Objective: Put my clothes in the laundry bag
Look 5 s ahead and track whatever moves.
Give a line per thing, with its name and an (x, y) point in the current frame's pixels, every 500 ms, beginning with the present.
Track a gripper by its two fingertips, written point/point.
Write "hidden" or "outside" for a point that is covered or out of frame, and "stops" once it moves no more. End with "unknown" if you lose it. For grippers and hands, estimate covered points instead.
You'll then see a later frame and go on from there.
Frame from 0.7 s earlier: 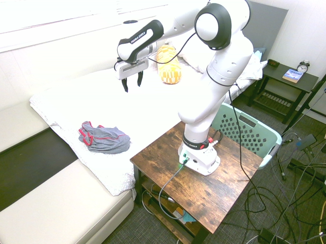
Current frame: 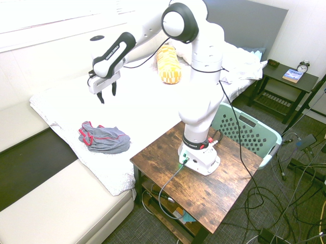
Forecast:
gray garment with red trim: (104, 139) (104, 139) (104, 139) (105, 139) (105, 139) (105, 138) (128, 109) (191, 82) (245, 84) (252, 109) hidden
robot gripper: (103, 104)/(114, 96) (99, 133)/(108, 123) (102, 146)/(109, 135) (104, 145)/(110, 136) (106, 142)/(109, 137) (105, 135)/(107, 133) (125, 91)/(127, 89) (183, 58)/(185, 56) (238, 61)/(240, 59) (256, 88)/(258, 86) (260, 98)/(263, 94)

